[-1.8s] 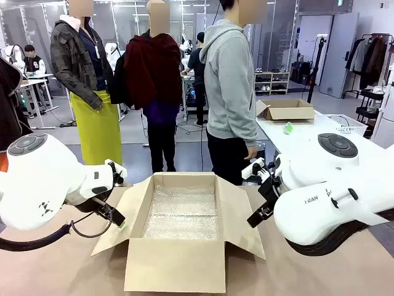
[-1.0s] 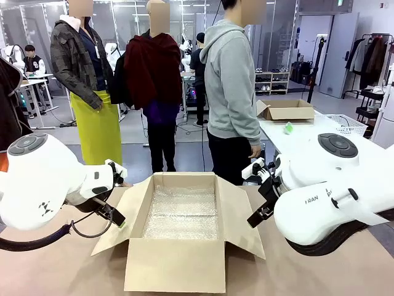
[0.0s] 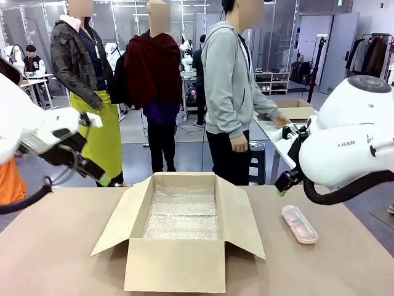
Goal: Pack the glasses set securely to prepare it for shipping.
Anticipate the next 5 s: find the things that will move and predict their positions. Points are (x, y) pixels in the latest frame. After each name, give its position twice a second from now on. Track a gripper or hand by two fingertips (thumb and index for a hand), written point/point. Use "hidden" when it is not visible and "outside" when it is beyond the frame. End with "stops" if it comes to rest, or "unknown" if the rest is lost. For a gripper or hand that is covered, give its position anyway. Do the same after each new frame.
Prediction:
pink translucent glasses case: (299, 224) (299, 224) (299, 224) (299, 224) (300, 224) (300, 223) (302, 218) (295, 184) (254, 180) (213, 182) (195, 190)
hand on the left: (247, 146)/(244, 152) outside outside outside outside (288, 91)/(287, 95) (284, 92)/(283, 97) (285, 93)/(285, 98) outside outside outside
hand on the right: (289, 121)/(288, 127) outside outside outside outside outside (273, 101)/(270, 107) (280, 102)/(277, 108) outside outside outside
robot's left gripper: (114, 185)/(96, 176) (90, 165)/(77, 161) stops
robot's right gripper: (311, 185)/(288, 195) (321, 195)/(295, 201) (330, 210)/(303, 214) (327, 220)/(300, 222) (321, 227)/(295, 228) (308, 231)/(301, 231) (314, 222)/(297, 222) (314, 187)/(298, 190) (265, 182)/(260, 191) (219, 183)/(216, 193) (204, 189)/(202, 199)

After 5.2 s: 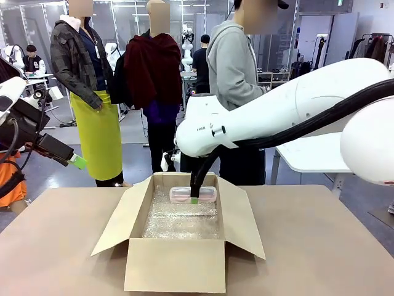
pink translucent glasses case: (193, 195) (186, 202) (185, 206) stops
green translucent glasses case: hidden (275, 99) (270, 101) hidden (267, 107) (260, 109) hidden (247, 131) hidden (255, 135) (252, 135)
hand on the left: outside (278, 94)/(281, 100) (274, 95)/(275, 102) (270, 105)/(270, 112) (265, 104)/(267, 112) (256, 107)/(259, 113) outside (244, 130)/(251, 138) (249, 128)/(251, 140) (253, 127)/(250, 140) (250, 127)/(247, 140)
hand on the right: outside outside outside outside outside outside outside (258, 128)/(251, 137) outside (262, 130)/(268, 143) (261, 130)/(266, 142)
robot's right gripper: (201, 194)/(200, 204) (192, 200)/(191, 212) (192, 197)/(191, 214) (192, 197)/(191, 213) (192, 197)/(191, 213) (192, 197)/(191, 213) (199, 178)/(195, 193) (215, 170)/(205, 180) (274, 177)/(255, 182) (334, 186)/(307, 186) (341, 187)/(312, 186)

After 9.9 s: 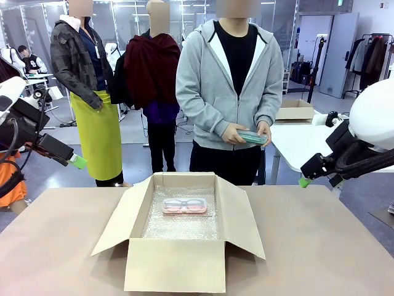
hand on the left: (249, 129)/(246, 142) (249, 129)/(246, 142) (249, 129)/(247, 142) (248, 129)/(246, 142) (248, 129)/(246, 142) (246, 132)/(245, 143) (245, 135)/(243, 145) (244, 135)/(244, 144) (245, 135)/(244, 144) (247, 137)/(245, 146) (251, 138)/(247, 146)

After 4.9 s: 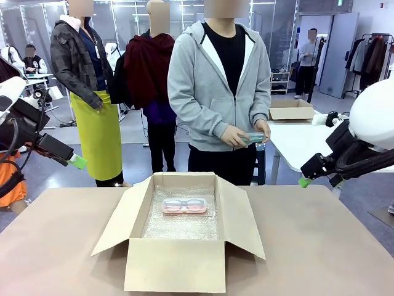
green translucent glasses case: (251, 138) (258, 138) (266, 139) (273, 140) (281, 141) (284, 173) (302, 205) (306, 216) stops
hand on the left: (249, 138)/(246, 146) (255, 139)/(252, 146) (264, 140)/(261, 147) (272, 141)/(269, 147) (281, 142)/(277, 148) (281, 174)/(280, 180) (293, 201)/(298, 212) (304, 205)/(299, 215) (275, 167)/(270, 175) (271, 153)/(270, 159) (276, 147)/(279, 150)
hand on the right: (258, 130)/(264, 142) (266, 131)/(271, 142) (272, 132)/(278, 143) (278, 132)/(286, 144) (284, 133)/(293, 144) (281, 136)/(282, 145) (273, 134)/(277, 143) (271, 130)/(276, 139) (279, 122)/(280, 129) outside outside
robot's right gripper: (340, 187)/(311, 186) (340, 187)/(311, 186) (340, 187)/(311, 186) (340, 187)/(311, 186) (340, 187)/(311, 186) (340, 187)/(311, 186) (340, 187)/(311, 186) (340, 187)/(311, 186) (340, 187)/(311, 186) (340, 187)/(311, 186) (339, 173)/(312, 174)

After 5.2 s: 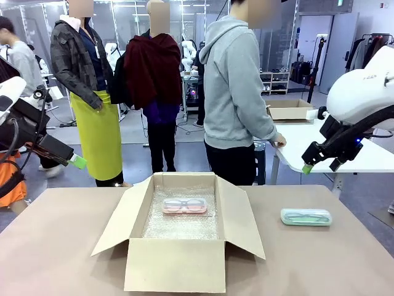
green translucent glasses case: (306, 217) (306, 217) (306, 217) (306, 217) (306, 217) (306, 217) (306, 217) (306, 217) (306, 218) (303, 204) (298, 187)
small open brown cardboard box: (286, 110) (286, 110) (286, 110) (286, 110) (286, 110) (286, 110) (286, 110) (273, 114) (276, 112) (284, 116) (292, 123)
hand on the left: (278, 144)/(283, 147) (289, 141)/(293, 144) (300, 137)/(304, 141) (306, 134)/(311, 139) outside outside outside (303, 137)/(306, 142) (314, 121)/(317, 130) outside outside
hand on the right: outside outside outside outside outside outside (286, 103)/(283, 112) outside (264, 98)/(262, 103) (267, 99)/(265, 105) (270, 101)/(268, 107)
robot's right gripper: (340, 172)/(314, 173) (336, 177)/(314, 181) (327, 176)/(320, 189) (318, 181)/(328, 196) (319, 182)/(329, 198) (313, 196)/(322, 212) (310, 206)/(319, 222) (306, 213)/(315, 229) (308, 217)/(315, 230) (311, 215)/(317, 226) (316, 187)/(322, 198)

